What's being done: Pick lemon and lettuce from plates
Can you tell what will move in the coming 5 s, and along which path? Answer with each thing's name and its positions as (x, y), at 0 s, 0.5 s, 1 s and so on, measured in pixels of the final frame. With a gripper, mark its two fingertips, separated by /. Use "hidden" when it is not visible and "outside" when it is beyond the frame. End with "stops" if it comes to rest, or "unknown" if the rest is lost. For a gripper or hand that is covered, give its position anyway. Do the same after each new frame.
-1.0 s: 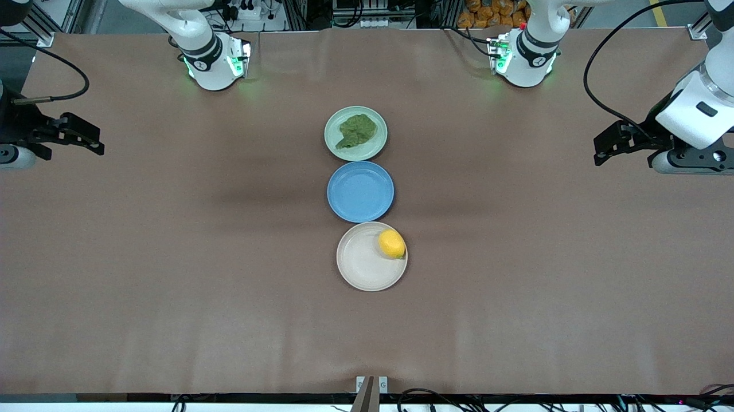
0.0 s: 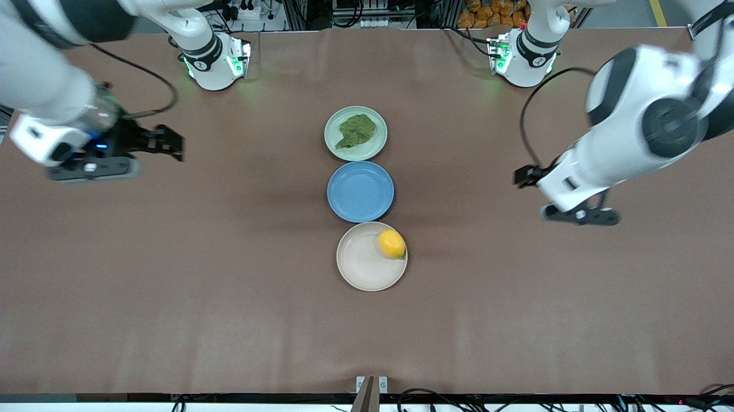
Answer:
yellow lemon: (391, 244) (391, 244) (391, 244) (391, 244) (391, 244) (391, 244) (392, 244) (410, 245) (455, 225) (502, 212) (524, 206)
green lettuce leaf: (357, 130) (357, 130) (357, 130) (357, 130) (357, 130) (357, 130) (357, 131) (355, 137) (345, 151) (315, 163) (252, 189)
robot's left gripper: (523, 185)/(565, 189) (450, 217)/(486, 212) (402, 242)/(433, 232) (385, 251)/(414, 241) (377, 249)/(405, 240) (381, 254)/(405, 246) (383, 255)/(402, 248) (401, 255)/(421, 248) (453, 243)/(475, 238) (506, 228)/(528, 228) (516, 215)/(537, 218)
robot's right gripper: (134, 162)/(178, 157) (250, 152)/(288, 151) (313, 131)/(346, 132) (333, 121)/(363, 122) (340, 125)/(367, 126) (343, 129)/(368, 130) (350, 133)/(366, 133) (360, 140)/(360, 140) (349, 154)/(350, 154) (317, 160)/(318, 160) (257, 194)/(258, 194)

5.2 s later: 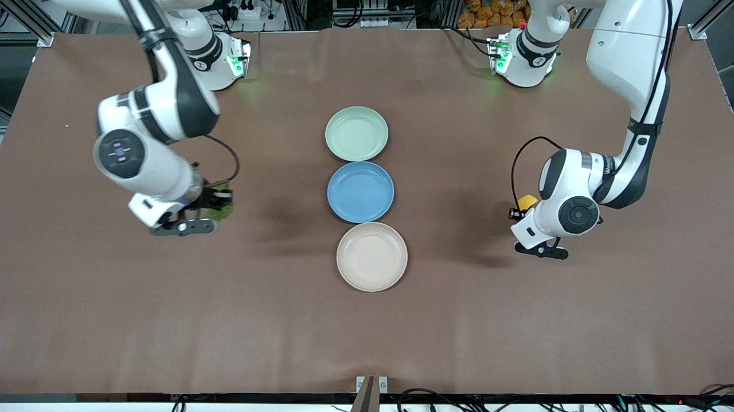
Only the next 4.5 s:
green lettuce leaf: (216, 205) (169, 218) (183, 227) (188, 230) (194, 229) (201, 230) stops
robot's left gripper: (517, 217)/(538, 220) (525, 220)/(546, 223) (524, 227)/(556, 232) (545, 228)/(583, 232) (560, 207)/(602, 207) (581, 187)/(627, 186) (588, 152)/(636, 154) (590, 144)/(639, 147) stops
robot's right gripper: (219, 206)/(220, 206) (168, 220)/(168, 220) (187, 231)/(188, 231) (186, 233)/(189, 233) (165, 234)/(184, 233) (137, 230)/(171, 226) (99, 224)/(137, 222) (63, 200)/(108, 198) (42, 181)/(89, 178) (33, 157)/(82, 153)

